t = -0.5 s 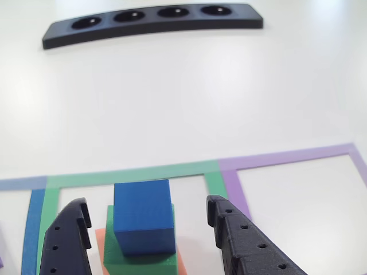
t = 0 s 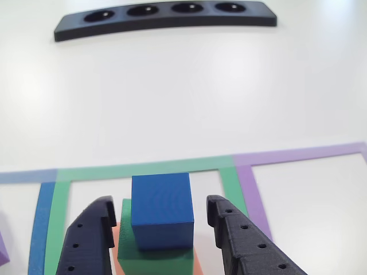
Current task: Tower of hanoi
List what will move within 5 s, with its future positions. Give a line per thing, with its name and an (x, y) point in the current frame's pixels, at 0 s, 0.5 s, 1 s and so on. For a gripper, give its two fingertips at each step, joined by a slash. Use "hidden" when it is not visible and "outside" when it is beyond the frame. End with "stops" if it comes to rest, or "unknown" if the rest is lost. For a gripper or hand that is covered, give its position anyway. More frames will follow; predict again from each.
blue cube: (163, 211) (169, 214) (176, 218) (180, 219) (180, 219) (180, 219) (180, 219) (180, 219) (180, 219) (180, 219) (175, 223)
green cube: (156, 237) (163, 245) (170, 253) (194, 240) (244, 198) (300, 222) (349, 274) hidden hidden hidden hidden
black robot gripper: (108, 198)/(211, 197) (123, 198)/(211, 197) (137, 198)/(211, 197) (146, 198)/(212, 197) (146, 198)/(212, 197) (146, 198)/(212, 197) (146, 198)/(212, 197) (146, 198)/(212, 197) (146, 198)/(212, 197) (146, 198)/(212, 197) (124, 198)/(211, 197)

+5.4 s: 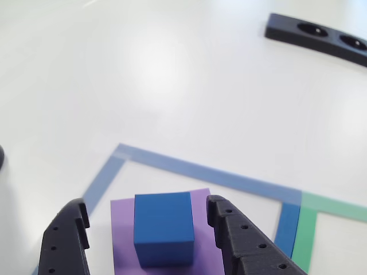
blue cube: (164, 230) hidden (107, 204) (68, 153) (15, 147) hidden hidden hidden hidden hidden hidden
green cube: hidden hidden (261, 227) (178, 132) (139, 127) (115, 198) (126, 214) (119, 201) (134, 217) (131, 211) (156, 215)
black robot gripper: (80, 200)/(211, 197) (147, 198)/(211, 197) (179, 200)/(211, 197) (179, 200)/(211, 197) (92, 199)/(211, 197) (50, 205)/(211, 197) (43, 206)/(211, 197) (41, 206)/(211, 197) (41, 206)/(211, 197) (60, 203)/(211, 197) (103, 199)/(211, 197)

